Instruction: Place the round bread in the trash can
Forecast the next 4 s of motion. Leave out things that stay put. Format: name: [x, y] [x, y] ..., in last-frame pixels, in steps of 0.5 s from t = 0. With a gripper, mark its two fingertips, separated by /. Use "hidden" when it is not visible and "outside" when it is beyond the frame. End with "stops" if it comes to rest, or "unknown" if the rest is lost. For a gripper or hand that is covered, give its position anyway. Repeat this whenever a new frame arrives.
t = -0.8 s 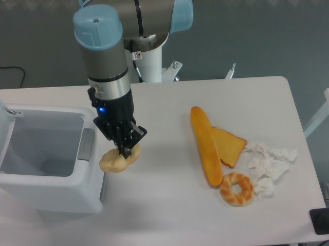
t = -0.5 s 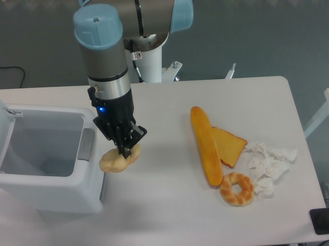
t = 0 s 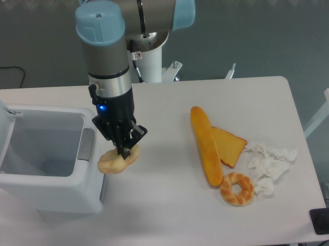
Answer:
pale round bread: [118, 160] [115, 156] [112, 153] [81, 141] [48, 138] [51, 143] [54, 149] [64, 169] [61, 176]
gripper: [127, 156]/[125, 156] [123, 158]/[121, 157] [125, 148]/[123, 147] [93, 134]/[90, 133] [61, 132]/[57, 131] [52, 134]/[45, 131] [63, 137]/[35, 127] [63, 136]/[32, 124] [73, 135]/[39, 117]

